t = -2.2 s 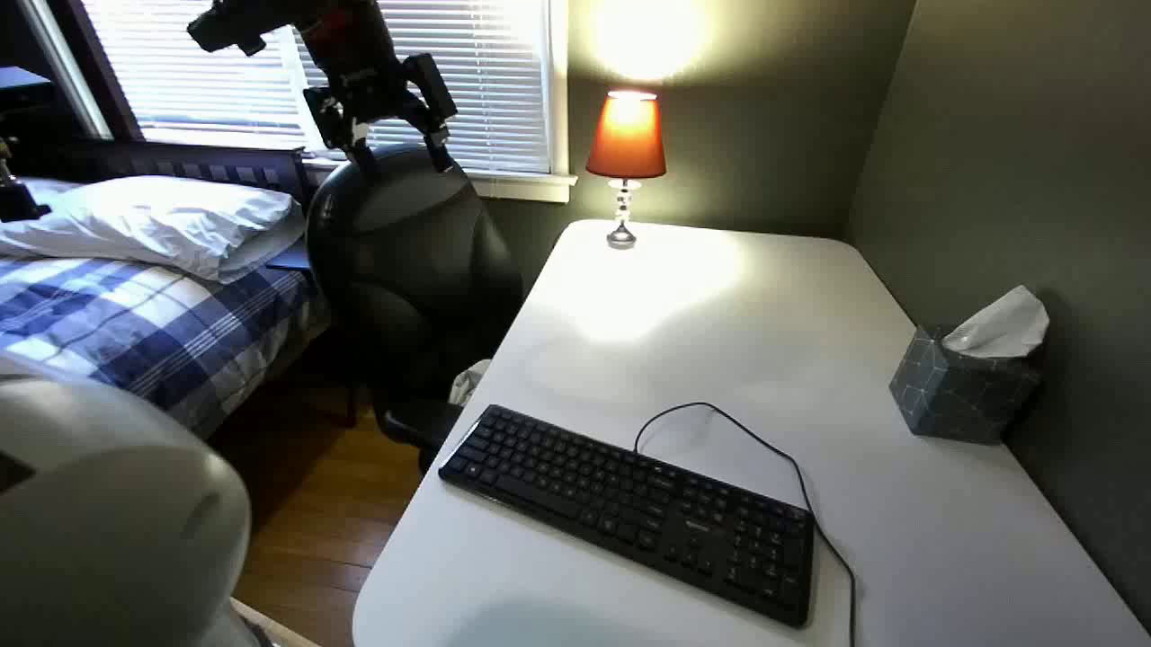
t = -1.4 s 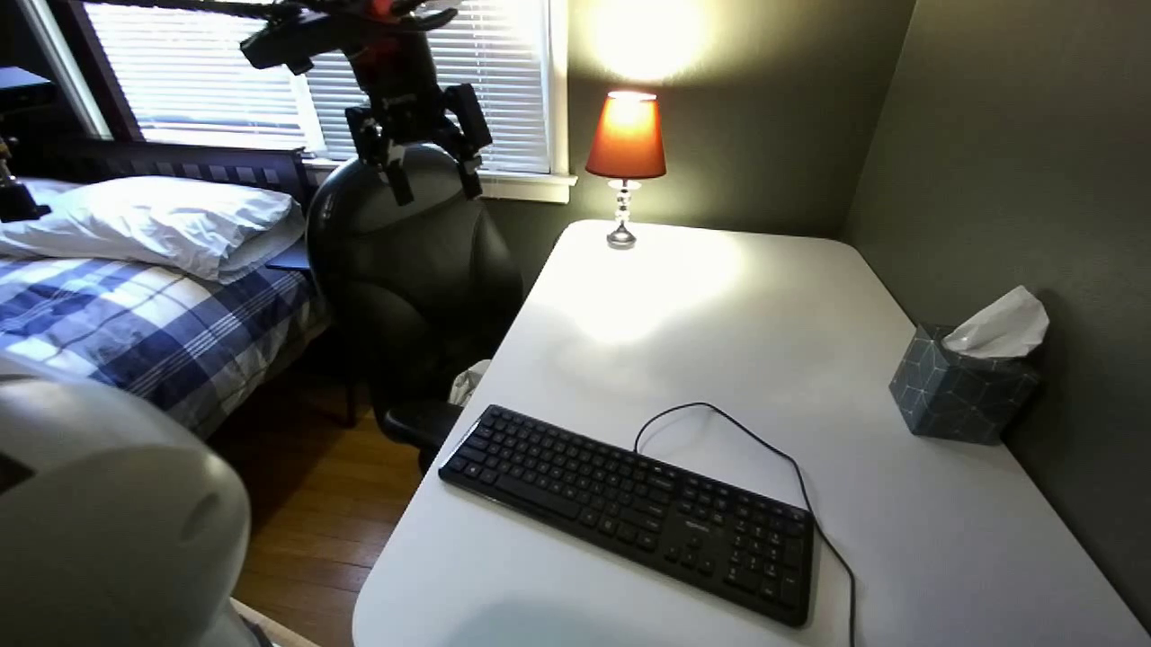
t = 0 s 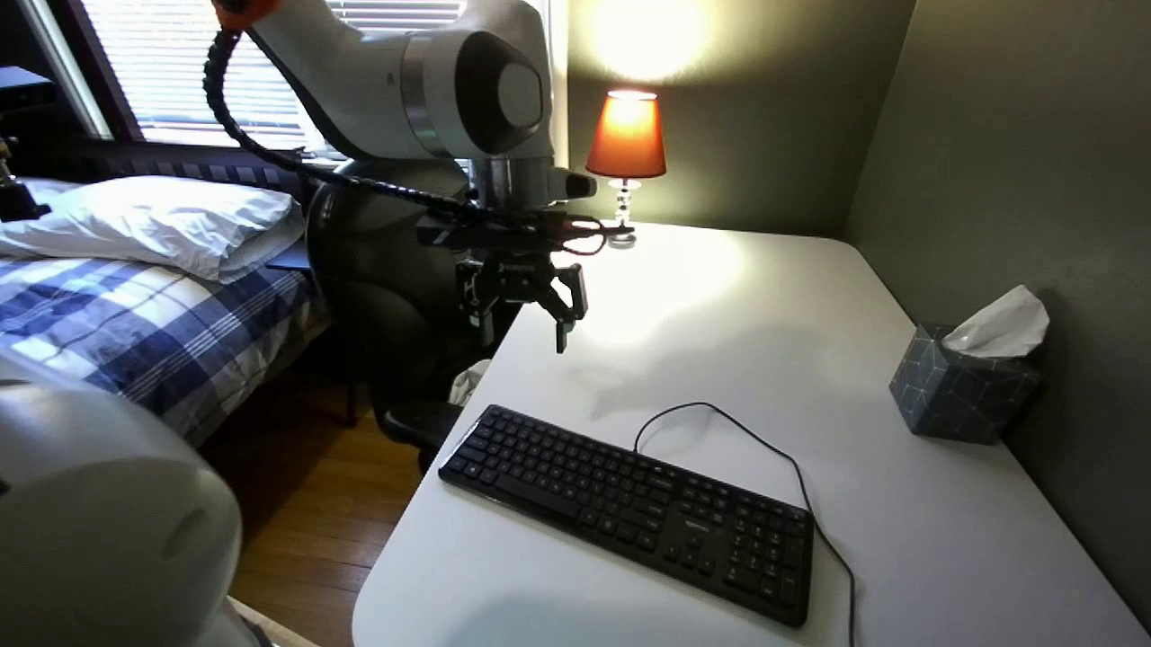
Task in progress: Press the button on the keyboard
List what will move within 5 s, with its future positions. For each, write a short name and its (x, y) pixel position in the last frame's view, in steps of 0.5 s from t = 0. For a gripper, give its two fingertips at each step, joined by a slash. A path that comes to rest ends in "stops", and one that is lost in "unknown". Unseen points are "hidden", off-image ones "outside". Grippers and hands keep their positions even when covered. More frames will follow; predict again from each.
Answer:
gripper: (561, 350)/(493, 345) (571, 363)/(502, 361) (575, 377)/(507, 370) (555, 411)/(515, 402) (546, 417)/(544, 416) (552, 431)/(551, 431) (558, 441)/(557, 441) (560, 449)/(559, 449) (562, 453)/(561, 453) stops

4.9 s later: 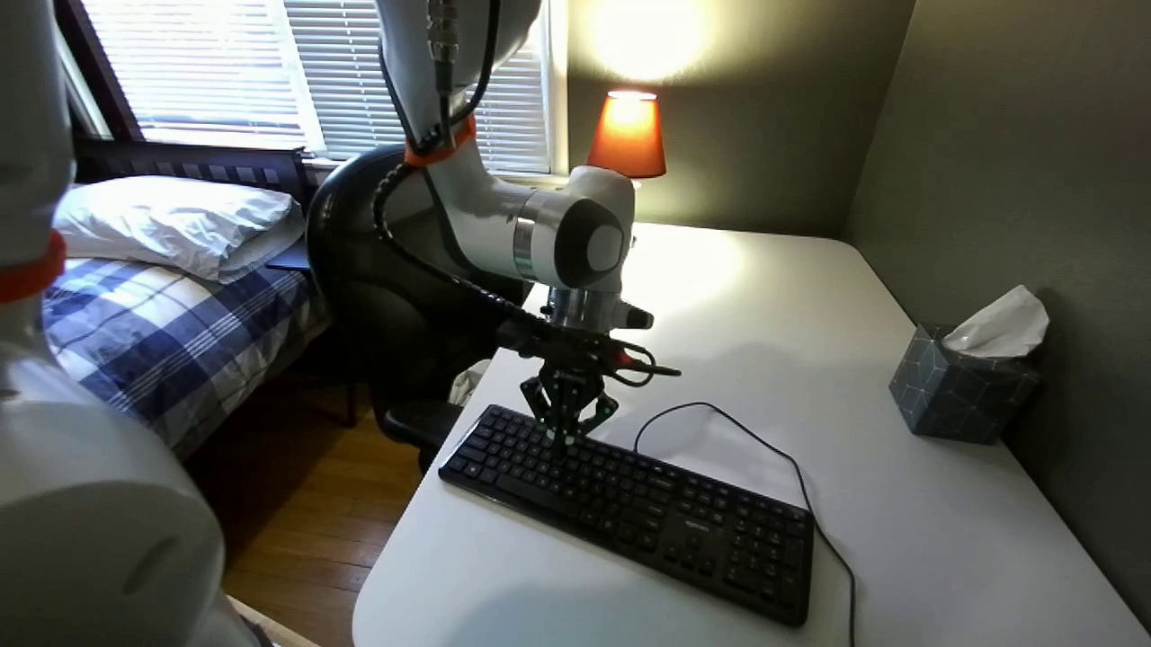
gripper: (561, 458)/(560, 458) (562, 461)/(561, 460) (563, 461)/(563, 461) (563, 463)/(562, 462) (563, 463)/(563, 462) (563, 463)/(563, 462) (563, 462)/(563, 462) (565, 457)/(564, 457) (579, 449)/(555, 442) (596, 439)/(539, 422) (594, 433)/(533, 414)

